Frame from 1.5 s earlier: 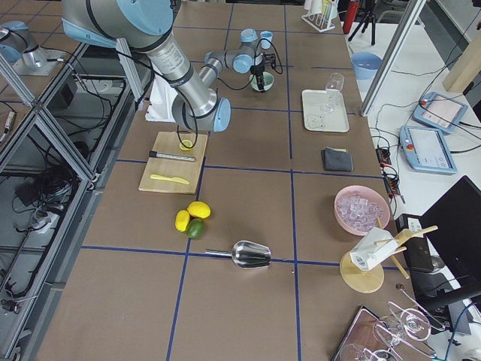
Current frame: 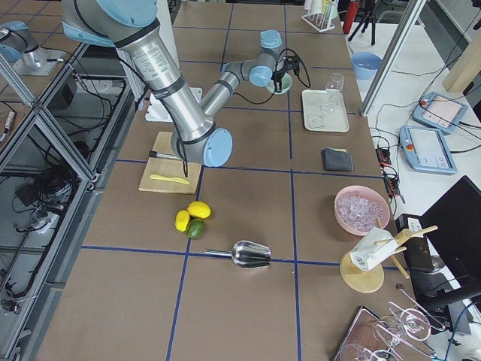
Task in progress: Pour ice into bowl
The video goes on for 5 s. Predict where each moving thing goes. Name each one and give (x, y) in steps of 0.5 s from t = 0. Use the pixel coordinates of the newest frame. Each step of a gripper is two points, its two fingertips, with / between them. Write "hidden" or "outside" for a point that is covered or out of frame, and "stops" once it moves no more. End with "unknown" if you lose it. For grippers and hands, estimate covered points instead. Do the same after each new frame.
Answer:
small pale green bowl: (280, 83) (277, 125) (274, 164) (266, 173) (259, 183) (256, 187) stops
robot's right gripper: (279, 91)/(279, 92) (285, 134)/(285, 135) (273, 177)/(273, 178) (261, 200)/(262, 200) (263, 200)/(264, 205) (274, 192)/(278, 211) (283, 212)/(290, 234) (275, 232)/(281, 257) (267, 229)/(269, 255) (267, 226)/(269, 251) (267, 225)/(269, 250)

